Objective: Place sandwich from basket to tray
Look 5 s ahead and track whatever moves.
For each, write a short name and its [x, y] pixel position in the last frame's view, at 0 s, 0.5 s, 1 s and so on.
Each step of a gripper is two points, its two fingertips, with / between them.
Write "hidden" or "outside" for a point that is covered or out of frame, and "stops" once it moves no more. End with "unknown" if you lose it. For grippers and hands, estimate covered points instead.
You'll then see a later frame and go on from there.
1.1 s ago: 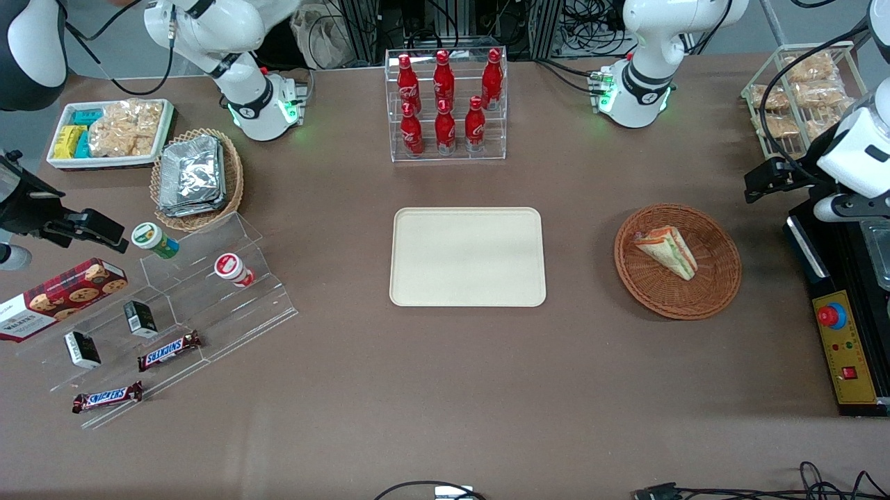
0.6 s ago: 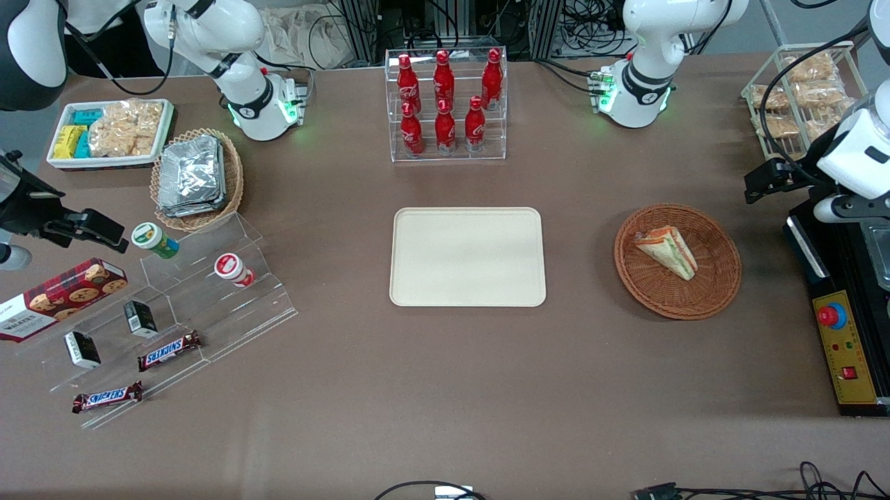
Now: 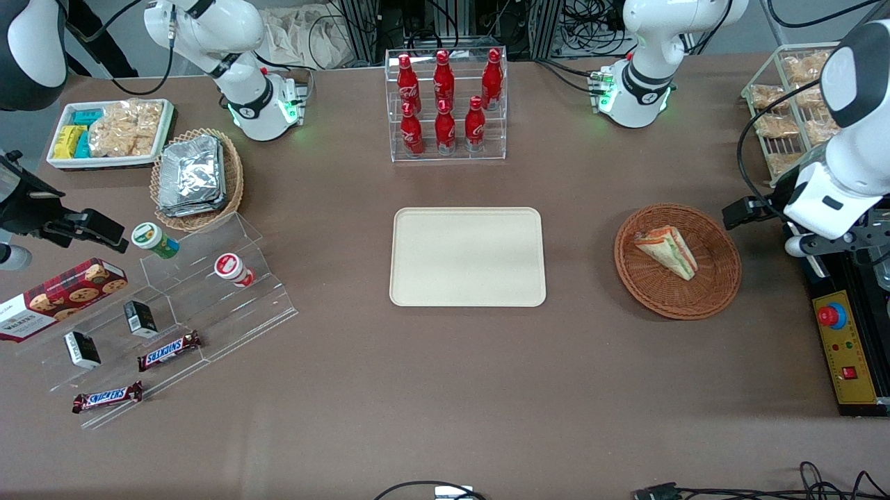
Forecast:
triangular sandwich: [667, 251] [667, 251] [667, 251] [667, 251] [667, 251] [667, 251] [669, 253] [666, 253] [646, 250] [626, 246] [595, 244]
gripper: [728, 225]/[779, 217] [702, 231]/[743, 216] [685, 237]/[720, 219] [672, 239]/[704, 221] [665, 242]/[695, 224] [656, 250]/[684, 232] [656, 250]/[672, 239] [666, 247]/[672, 243] [691, 233]/[699, 231] [649, 231]/[657, 231] [588, 221]/[596, 223]

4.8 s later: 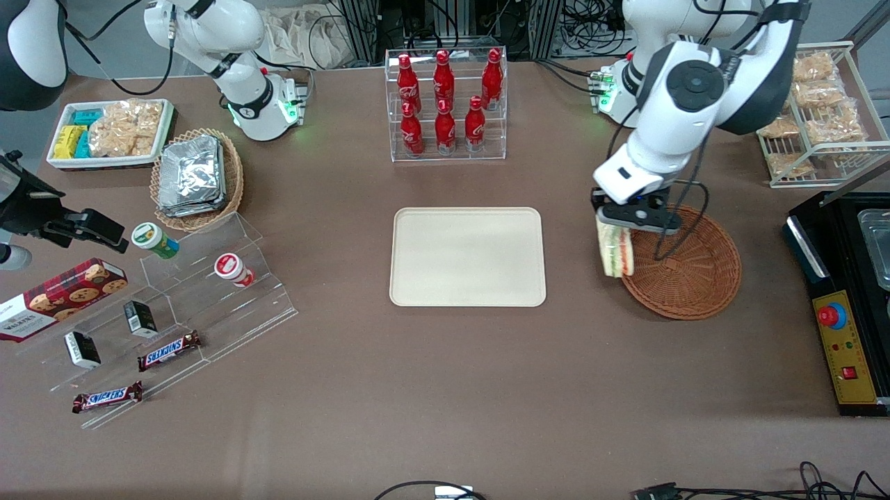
triangular sandwich: [615, 244] [570, 244] [525, 243] [508, 243] stops
gripper: [612, 225]/[620, 226] [559, 219]/[567, 221] [517, 227]/[524, 229] [505, 229]/[511, 231] [506, 231]/[512, 233] [504, 231]/[514, 234] [493, 229]/[521, 236] [496, 238]/[535, 243] [548, 266]/[592, 262] [622, 265]/[670, 259] [692, 247]/[745, 242]

